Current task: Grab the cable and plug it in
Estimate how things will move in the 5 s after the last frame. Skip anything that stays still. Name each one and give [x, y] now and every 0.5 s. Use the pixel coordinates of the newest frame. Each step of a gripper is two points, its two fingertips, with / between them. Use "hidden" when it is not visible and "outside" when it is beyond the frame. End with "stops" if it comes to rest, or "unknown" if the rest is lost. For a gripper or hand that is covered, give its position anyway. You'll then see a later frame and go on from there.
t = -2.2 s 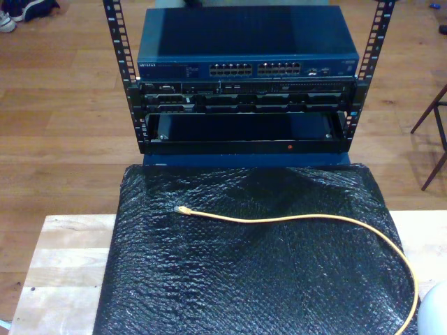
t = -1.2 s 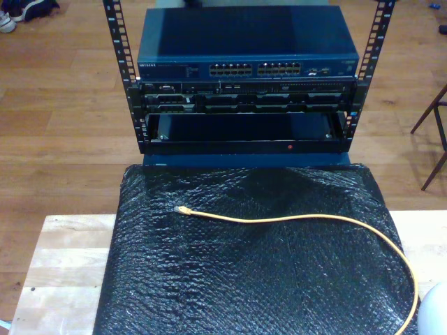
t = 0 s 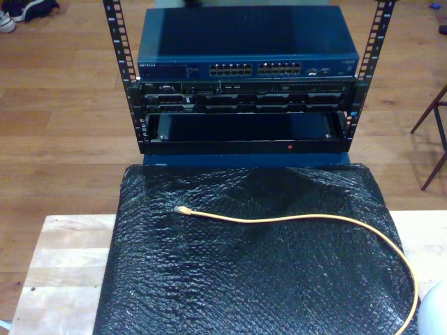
robot's left gripper: outside outside outside outside outside outside outside outside [64, 329]/outside [81, 313]/outside [89, 302]/outside

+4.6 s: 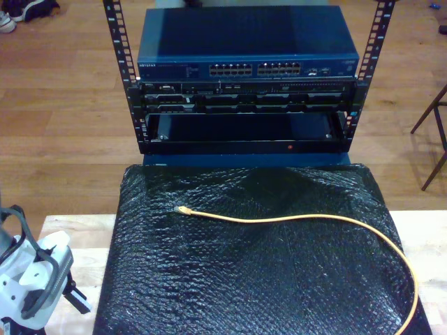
robot's left gripper: [83, 311]/outside [93, 301]/outside [112, 282]/[95, 323] [115, 257]/[101, 296] [106, 250]/[94, 289] [90, 251]/[81, 290] [76, 263]/[69, 300] stops
robot's right gripper: outside outside [399, 181]/[393, 145] [321, 183]/[317, 149] [268, 194]/[265, 162] [241, 205]/[243, 173] [210, 217]/[218, 185] [204, 213]/[215, 180] [194, 221]/[204, 194] [193, 218]/[202, 198] [192, 219]/[201, 201]

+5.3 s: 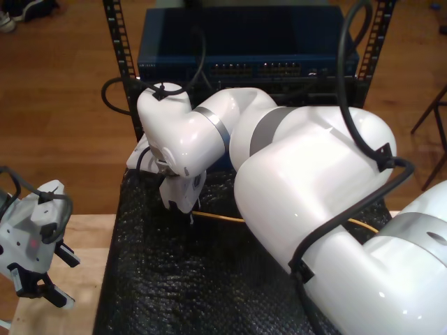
yellow ethernet cable: [328, 217] [328, 217] [328, 216] [333, 207] [349, 208] [357, 215] [356, 224] [354, 233] [354, 232] [350, 232] [348, 232]
robot's left gripper: [75, 264]/[68, 301] [75, 264]/[68, 301] [75, 264]/[68, 301] [75, 265]/[68, 302] [78, 267]/[70, 303] [96, 247]/[90, 283] [160, 212]/[153, 249] [211, 181]/[205, 219] [219, 174]/[214, 210] [227, 176]/[223, 205] [227, 177]/[223, 203]
robot's right gripper: [194, 217]/[200, 204] [195, 214]/[199, 205] [197, 209]/[199, 204] [204, 199]/[204, 194] [224, 190]/[224, 185] [253, 195]/[252, 190] [275, 215]/[274, 209] [268, 212]/[268, 206] [267, 203]/[266, 198] [259, 196]/[258, 190] [255, 196]/[255, 191]

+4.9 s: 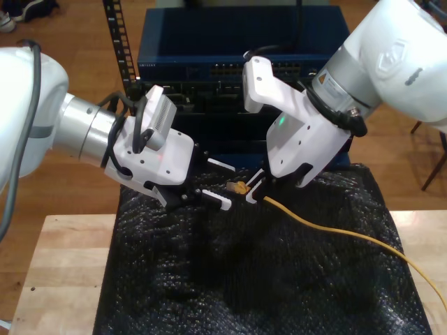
yellow ethernet cable: [348, 232] [348, 232] [348, 233] [348, 233] [349, 231] [349, 231] [349, 233] [350, 234] [347, 229] [337, 225] [332, 226]
robot's left gripper: [227, 177]/[223, 203] [228, 180]/[224, 199] [229, 183]/[228, 195] [234, 184]/[233, 191] [234, 190]/[233, 197] [234, 191]/[233, 196] [234, 191]/[233, 196] [222, 186]/[222, 190] [209, 168]/[208, 171] [193, 162]/[191, 165] [185, 163]/[182, 165]
robot's right gripper: [255, 197]/[255, 191] [256, 196]/[255, 191] [255, 196]/[255, 191] [255, 196]/[255, 190] [255, 196]/[255, 191] [255, 196]/[255, 191] [256, 198]/[256, 189] [264, 201]/[262, 175] [275, 198]/[260, 149] [283, 178]/[269, 116] [253, 188]/[238, 123]

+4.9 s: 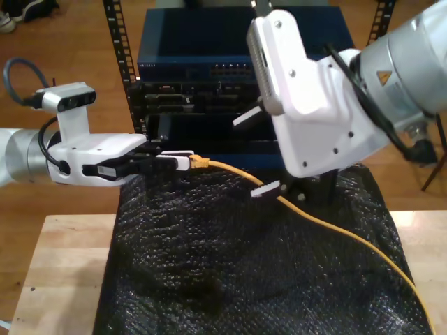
yellow ethernet cable: [332, 227] [331, 224] [322, 228] [308, 229] [301, 230] [302, 228] [305, 222] [305, 218] [305, 216] [306, 211] [303, 206]
robot's left gripper: [185, 166]/[183, 168] [184, 162]/[180, 163] [178, 164]/[174, 165] [172, 162]/[167, 162] [172, 163]/[166, 164] [172, 164]/[166, 164] [175, 167]/[169, 167] [174, 166]/[168, 166] [174, 166]/[168, 166] [173, 165]/[167, 166] [176, 162]/[149, 161]
robot's right gripper: [260, 190]/[244, 126] [233, 191]/[217, 124] [221, 184]/[206, 121] [207, 178]/[196, 132] [204, 176]/[194, 134] [201, 169]/[193, 132] [198, 167]/[192, 138] [194, 164]/[190, 142] [193, 164]/[189, 145] [191, 163]/[190, 154] [190, 162]/[189, 154]

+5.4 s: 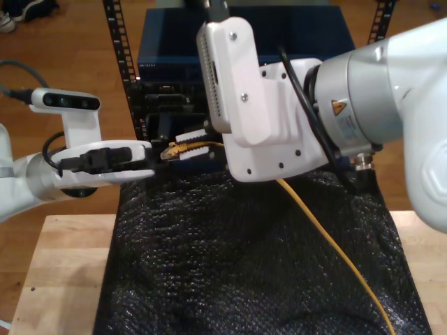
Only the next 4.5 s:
yellow ethernet cable: [300, 202] [345, 201] [391, 209] [390, 217] [391, 219] [390, 222] [392, 227] [391, 230] stops
robot's left gripper: [183, 159]/[139, 158] [188, 151]/[156, 152] [173, 188]/[166, 195] [119, 218]/[116, 241] [18, 254]/outside outside outside outside outside outside
robot's right gripper: [187, 151]/[186, 143] [259, 128]/[259, 120] [316, 139]/[317, 133] [317, 154]/[318, 148] [317, 159]/[318, 154] [317, 164]/[317, 159] [320, 175]/[321, 170] [320, 181]/[321, 176] [320, 191]/[321, 186] [327, 201]/[328, 196]

